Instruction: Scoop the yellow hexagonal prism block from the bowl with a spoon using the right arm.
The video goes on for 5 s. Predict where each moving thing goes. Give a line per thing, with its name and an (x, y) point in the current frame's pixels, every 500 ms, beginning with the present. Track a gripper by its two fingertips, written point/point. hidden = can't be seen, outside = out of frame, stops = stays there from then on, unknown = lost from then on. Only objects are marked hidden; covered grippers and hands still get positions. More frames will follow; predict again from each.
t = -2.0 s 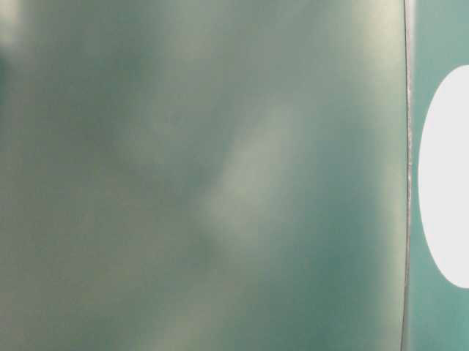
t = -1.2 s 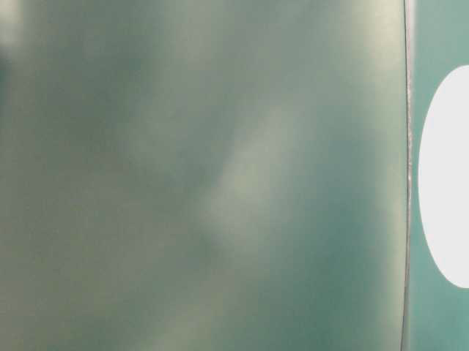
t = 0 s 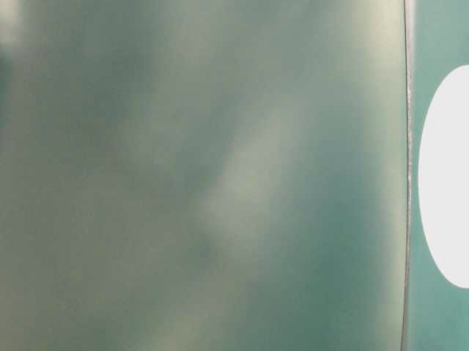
red plastic spoon: hidden hidden hidden hidden hidden hidden hidden hidden hidden (414, 40) (359, 56)
robot's right gripper: outside outside outside outside outside outside outside outside outside outside outside/(326, 13)

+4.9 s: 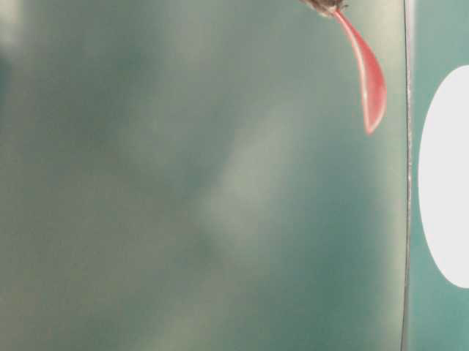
red plastic spoon: (361, 57) (351, 53) (380, 82) (410, 87) (440, 92) (448, 111) (453, 133) (438, 165) (429, 180) (427, 182) (415, 177)
yellow hexagonal block: hidden hidden hidden hidden hidden hidden hidden hidden (467, 244) (467, 241) (453, 235)
robot's right gripper: outside/(326, 12) (312, 1)/(306, 24) (344, 42)/(336, 65) (380, 69)/(372, 90) (420, 70)/(408, 89) (435, 89)/(421, 104) (432, 123)/(418, 134) (415, 151)/(402, 157) (400, 170)/(389, 170) (396, 174)/(385, 173) (385, 157)/(376, 159)

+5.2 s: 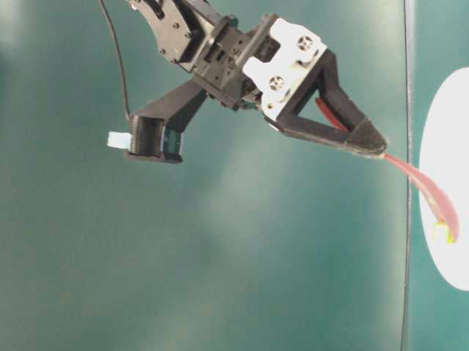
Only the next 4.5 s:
red plastic spoon: (407, 174) (350, 190) (258, 168) (175, 144) (183, 136) (191, 132) (186, 135) (225, 115) (213, 126) (208, 145)
yellow hexagonal block: (443, 233) (372, 247) (271, 218) (179, 187) (189, 180) (200, 176) (193, 179) (238, 157) (224, 171) (218, 189)
robot's right gripper: (377, 154)/(368, 156) (324, 160)/(319, 161) (232, 152)/(234, 151) (149, 97)/(158, 102) (145, 93)/(155, 98) (164, 83)/(173, 92) (156, 88)/(165, 95) (193, 64)/(199, 78) (191, 71)/(196, 83) (175, 100)/(181, 106)

